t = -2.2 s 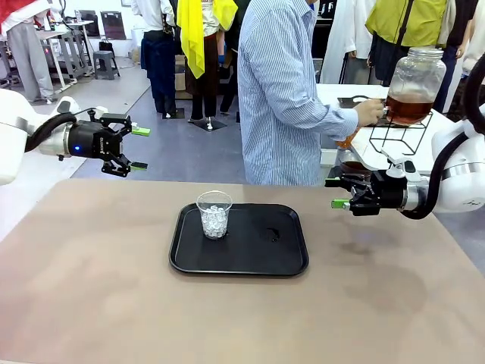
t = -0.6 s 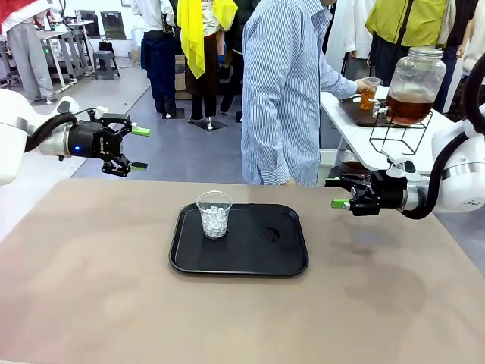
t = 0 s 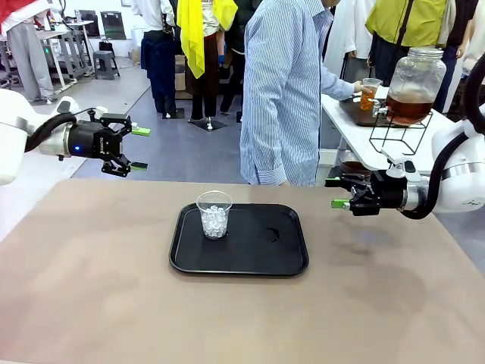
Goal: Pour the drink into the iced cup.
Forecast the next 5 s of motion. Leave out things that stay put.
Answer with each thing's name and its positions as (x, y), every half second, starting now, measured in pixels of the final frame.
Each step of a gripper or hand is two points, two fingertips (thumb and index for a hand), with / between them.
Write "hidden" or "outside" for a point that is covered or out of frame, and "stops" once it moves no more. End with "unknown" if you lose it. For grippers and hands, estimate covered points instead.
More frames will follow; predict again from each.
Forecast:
hand on the left: (291, 187)/(288, 195) (279, 187)/(274, 196) (276, 186)/(271, 195) (264, 186)/(258, 196) (225, 186)/(219, 193) (209, 185)/(204, 193) (206, 149)/(205, 162) (210, 144)/(208, 161) (217, 160)/(214, 181) (221, 169)/(216, 193) (217, 168)/(214, 193)
hand on the right: (372, 91)/(367, 85) outside outside outside (302, 180)/(308, 181) (292, 184)/(298, 187) (298, 184)/(303, 188) (302, 184)/(307, 188) (306, 184)/(311, 188) stops

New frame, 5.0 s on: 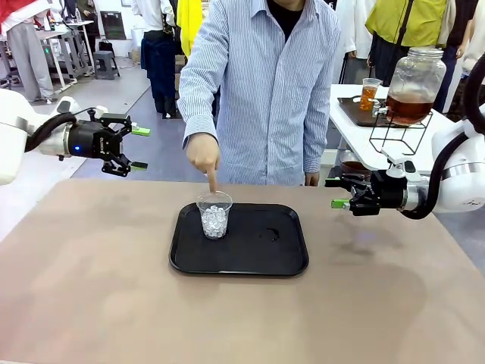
hand on the left: (217, 168)/(214, 193) (214, 168)/(211, 192) (213, 167)/(210, 192) (213, 167)/(210, 192) (212, 166)/(209, 192) stops
robot's left gripper: (150, 135)/(148, 166) (148, 141)/(151, 160) (145, 154)/(152, 165) (145, 155)/(153, 163) (148, 181)/(156, 166) (162, 194)/(166, 176) (162, 195)/(166, 177) (166, 200)/(169, 182) (177, 212)/(179, 192) (188, 223)/(190, 203) (192, 226)/(194, 206)

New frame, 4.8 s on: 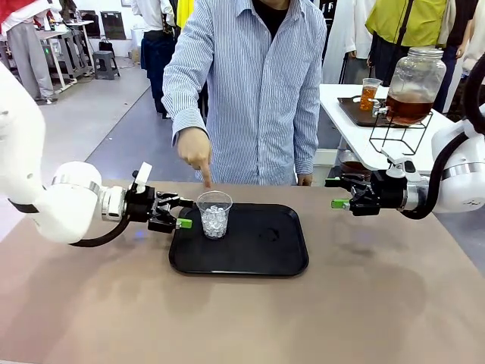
clear plastic cup with ice: (214, 215) (214, 215) (214, 215) (214, 215) (214, 215) (215, 215) (216, 214) (218, 213) (222, 205) (234, 177) (238, 166)
hand on the left: (210, 163)/(208, 188) (209, 156)/(208, 175) (206, 135)/(205, 141) (202, 174)/(197, 179) (204, 180)/(200, 186) stops
robot's left gripper: (192, 225)/(194, 205) (194, 227)/(195, 207) (199, 226)/(201, 206) (203, 226)/(205, 206) (209, 225)/(211, 206) (214, 227)/(215, 208) (218, 226)/(219, 207) (222, 224)/(222, 210) (224, 217)/(224, 204) (240, 184)/(238, 170) (245, 169)/(242, 157)

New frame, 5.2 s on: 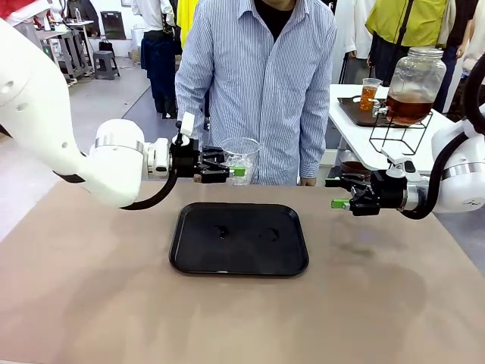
hand on the left: (205, 181)/(200, 187) (244, 157)/(242, 167) (274, 131)/(257, 136) (265, 142)/(232, 141) (261, 151)/(233, 150) (259, 150)/(232, 151) (259, 151)/(231, 152) (258, 151)/(230, 154) (259, 148)/(231, 151) (260, 146)/(232, 148) (260, 144)/(232, 146)
hand on the right: (302, 185)/(306, 190) (302, 186)/(307, 190) (304, 185)/(309, 190) (308, 185)/(313, 189) stops
robot's left gripper: (245, 172)/(242, 159) (244, 172)/(242, 159) (244, 172)/(242, 159) (244, 172)/(242, 159) (244, 172)/(242, 159) (244, 172)/(242, 159) (244, 172)/(242, 159) (243, 172)/(241, 158) (225, 172)/(222, 155) (185, 188)/(184, 169) (161, 198)/(166, 179)

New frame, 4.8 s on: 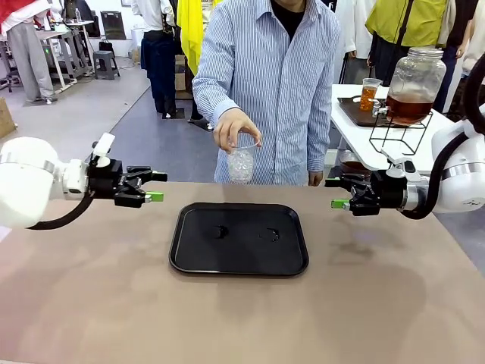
clear plastic cup with ice: (242, 158) (241, 158) (247, 163) (281, 161) (340, 133) (358, 126) (366, 128) stops
hand on the left: (260, 144)/(233, 146) (259, 144)/(232, 146) (264, 149)/(242, 155) (292, 143)/(284, 156) (365, 113)/(358, 125) (379, 96)/(381, 107) (385, 92)/(386, 100) (389, 92)/(390, 99) (393, 93)/(393, 100) stops
hand on the right: (310, 184)/(315, 187) (310, 184)/(315, 187) (308, 182)/(314, 183) (310, 165)/(316, 169) outside (352, 126)/(360, 117) (362, 129)/(369, 120) stops

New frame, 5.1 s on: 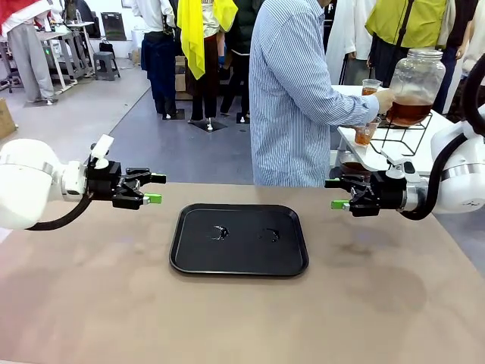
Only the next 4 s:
clear plastic cup with ice: (366, 130) (366, 130) (366, 130) (366, 130) (365, 130) (365, 130) (359, 128) (347, 112) (363, 103)
hand on the left: (394, 93)/(394, 100) (394, 93)/(394, 100) (394, 93)/(394, 100) (392, 93)/(392, 101) (388, 94)/(390, 101) (380, 94)/(383, 100) (381, 96)/(383, 103) (364, 119)/(365, 126) (340, 144)/(338, 151)
hand on the right: (361, 128)/(368, 121) (361, 128)/(368, 121) (361, 127)/(368, 121) (360, 127)/(368, 121) (359, 127)/(368, 121) (359, 127)/(368, 121) outside (346, 110)/(354, 102) (367, 101)/(374, 94)

